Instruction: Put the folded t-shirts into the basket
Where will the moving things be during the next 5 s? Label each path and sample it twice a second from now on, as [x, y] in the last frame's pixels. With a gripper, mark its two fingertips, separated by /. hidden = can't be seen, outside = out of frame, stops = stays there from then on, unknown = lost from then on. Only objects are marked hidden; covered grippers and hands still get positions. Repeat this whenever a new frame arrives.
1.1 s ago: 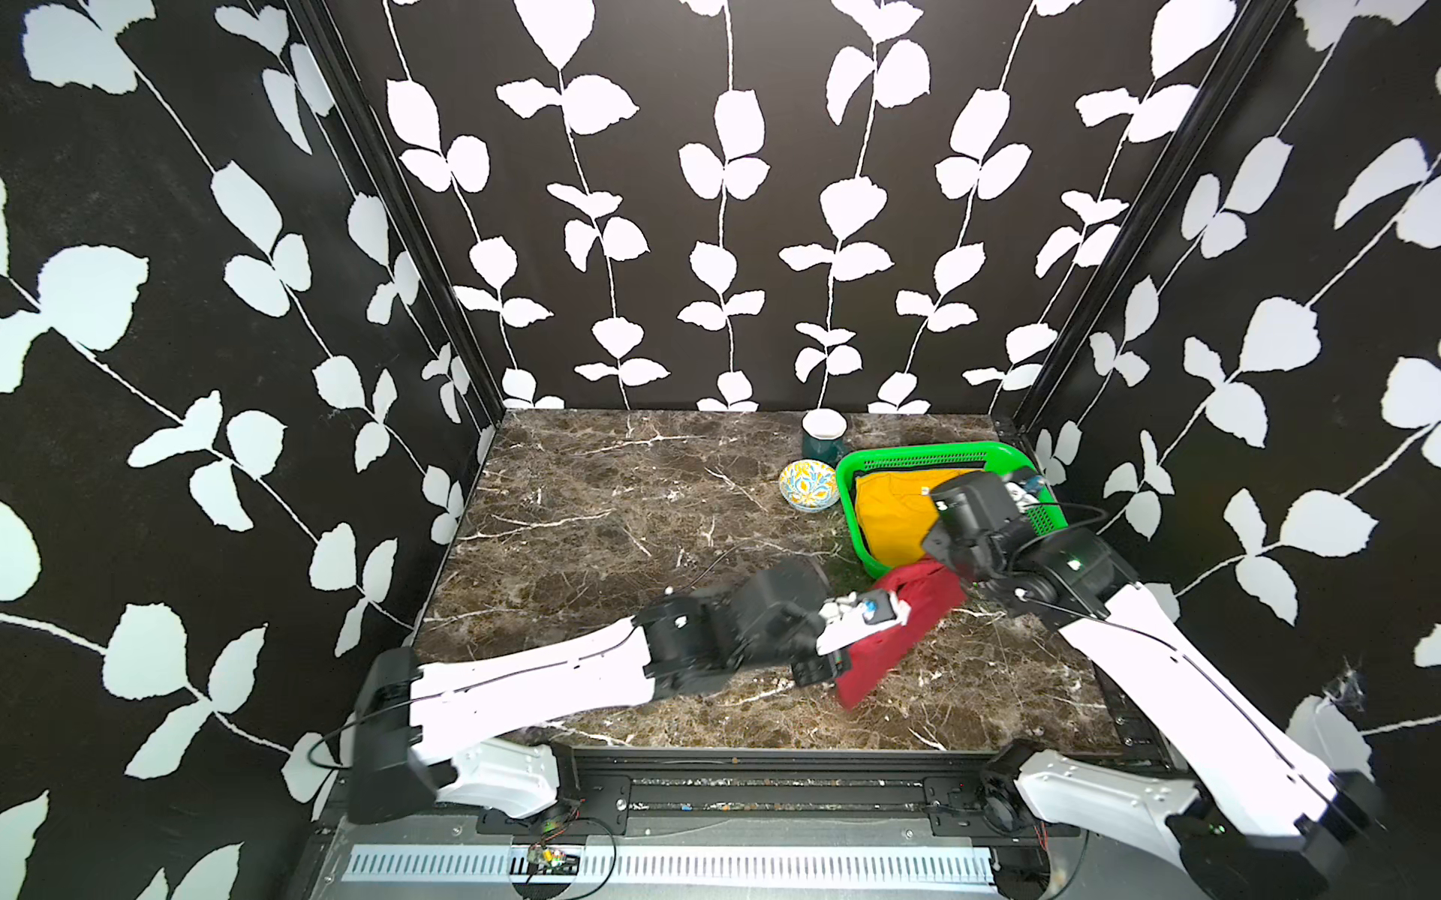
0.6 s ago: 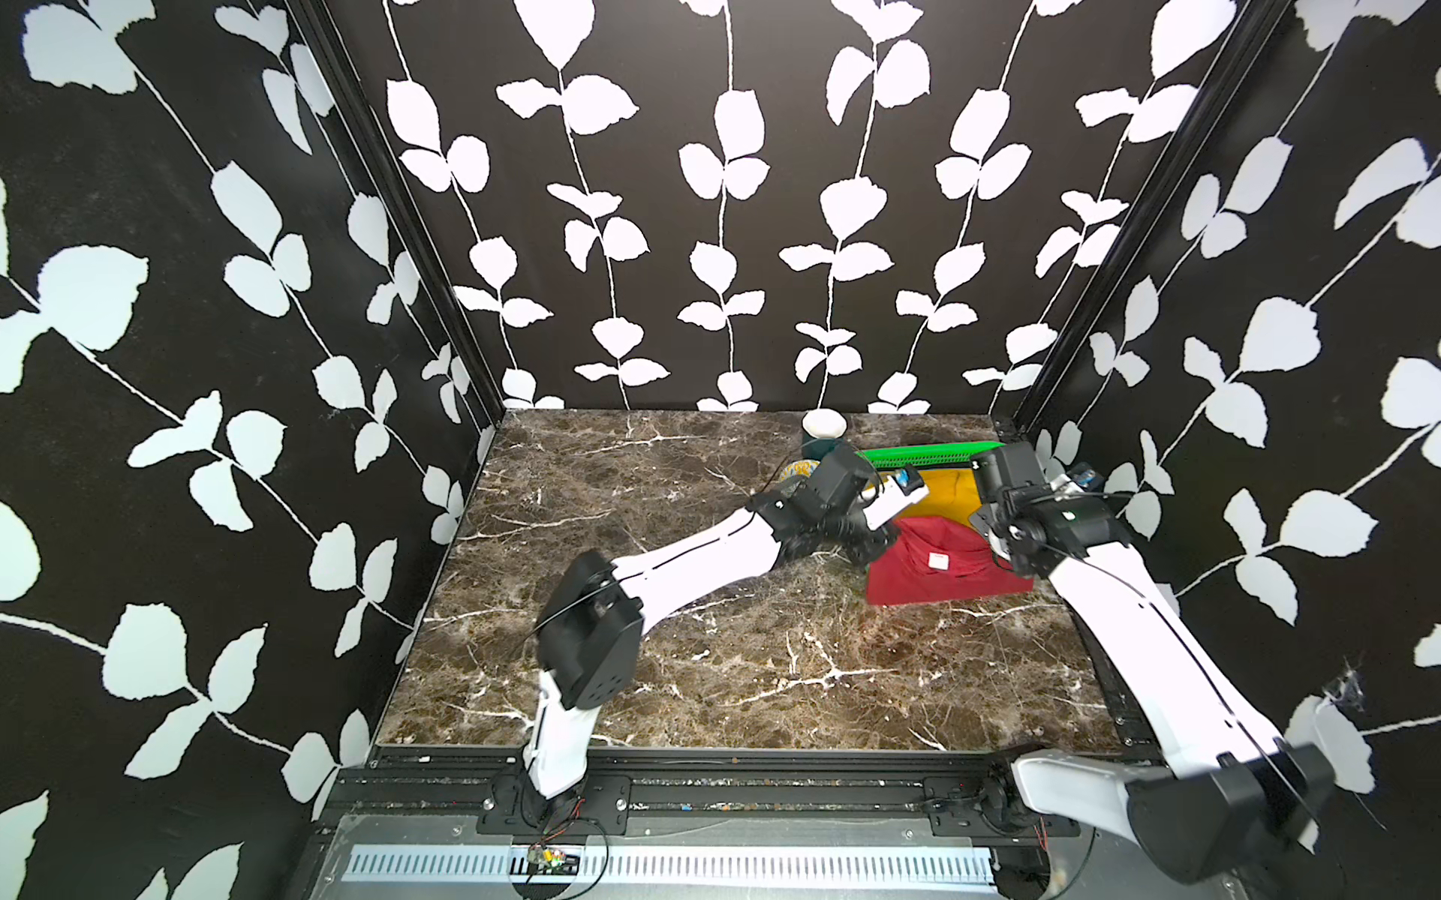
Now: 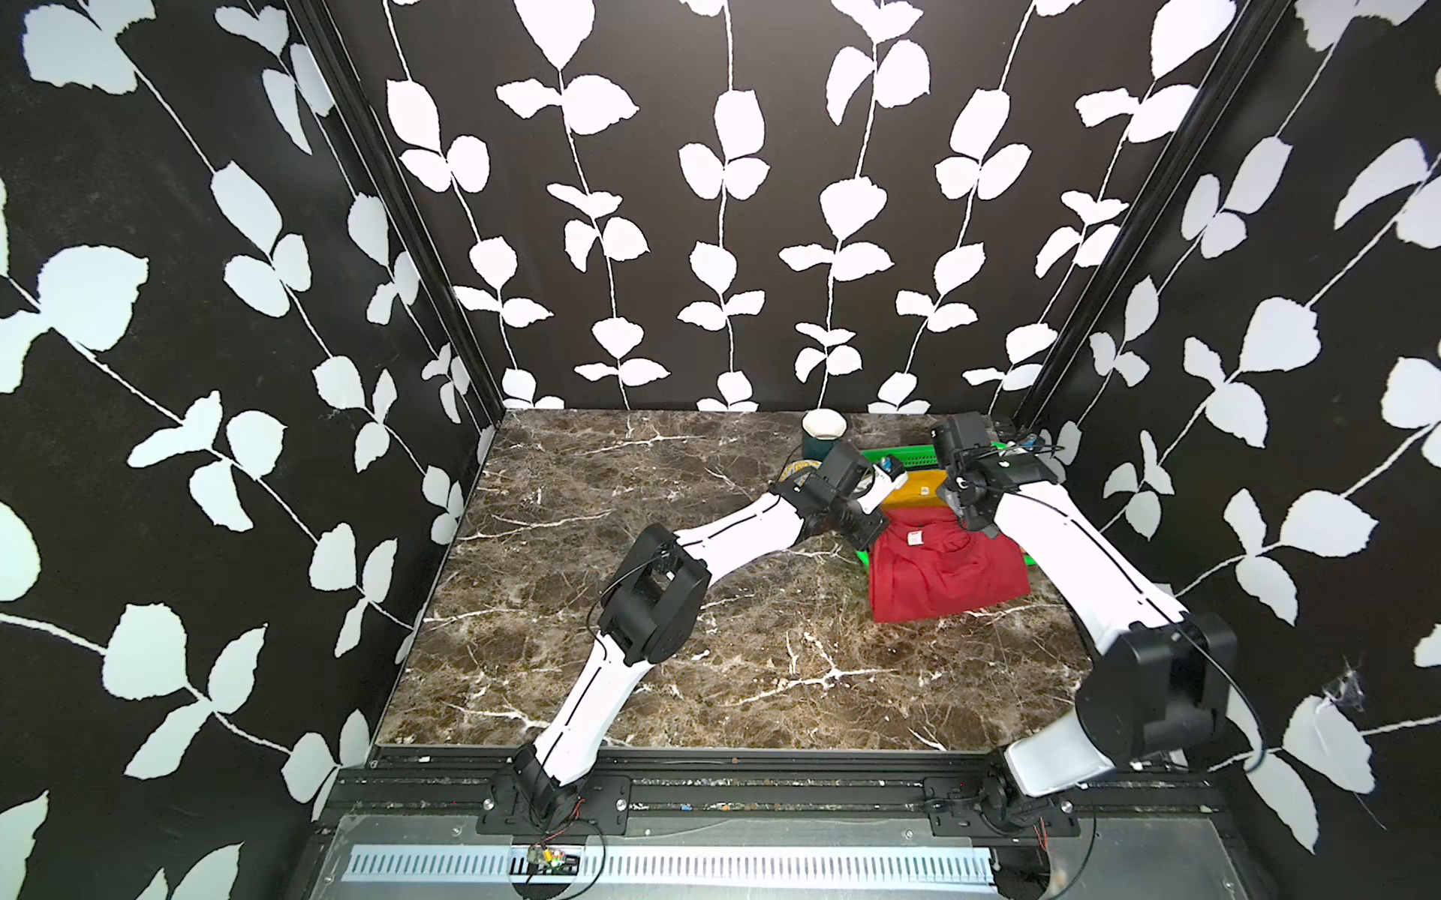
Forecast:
red folded t-shirt: [943, 565] [932, 585] [941, 627] [947, 658] [957, 633] [947, 618] [935, 609] [922, 603] [917, 600] stops
green plastic basket: [950, 515] [937, 529] [923, 562] [916, 589] stops
yellow folded t-shirt: [937, 522] [925, 535] [913, 570] [905, 598] stops
robot's left gripper: [881, 522]/[883, 524] [869, 561]/[871, 563] [885, 635]/[886, 638] [921, 666]/[922, 669] [923, 608]/[925, 611] [880, 599]/[881, 601] [858, 595]/[860, 597] [850, 584]/[852, 586] [847, 572]/[849, 575] [836, 558]/[843, 569] [807, 551]/[820, 566]
robot's right gripper: [983, 501]/[985, 503] [967, 537]/[970, 539] [965, 577]/[968, 578] [973, 573]/[976, 574] [987, 533]/[990, 535] [969, 532]/[971, 533] [943, 533]/[946, 534] [934, 524]/[937, 526] [938, 526]/[946, 531] [945, 528]/[975, 546] [941, 586]/[965, 596]

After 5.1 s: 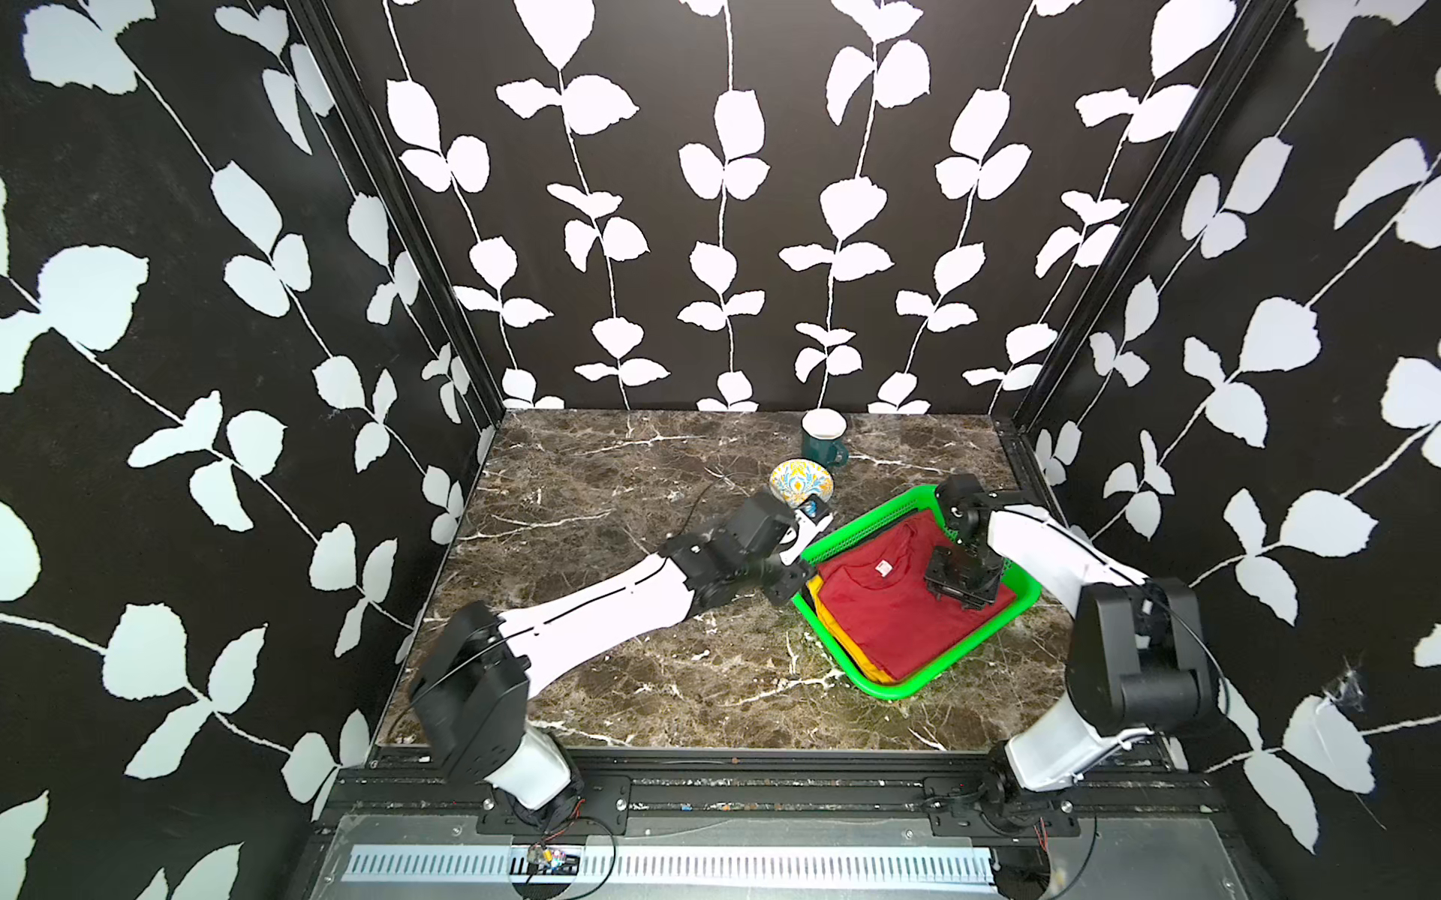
red folded t-shirt: [912, 596] [911, 596] [910, 596] [908, 596] [909, 596] [864, 620] [791, 653] [743, 666] stops
green plastic basket: [912, 589] [911, 589] [910, 589] [910, 589] [910, 589] [861, 613] [785, 647] [741, 661] stops
yellow folded t-shirt: [903, 598] [902, 598] [901, 598] [901, 598] [901, 598] [854, 622] [780, 655] [734, 668] stops
robot's left gripper: [788, 549]/[809, 571] [674, 552]/[727, 575] [628, 577]/[684, 587] [600, 569]/[660, 575] [588, 561]/[648, 569] [544, 580]/[606, 566] [524, 590]/[583, 570] [548, 563]/[606, 555] [570, 538]/[625, 543] [560, 536]/[614, 540] [561, 535]/[614, 539]
robot's right gripper: [938, 597]/[959, 605] [919, 592]/[939, 598] [893, 661]/[897, 662] [836, 611]/[858, 616] [853, 599]/[898, 583] [787, 675]/[818, 653] [642, 695]/[668, 666] [823, 546]/[872, 530] [942, 571]/[1000, 576] [922, 552]/[975, 551] [929, 540]/[982, 542]

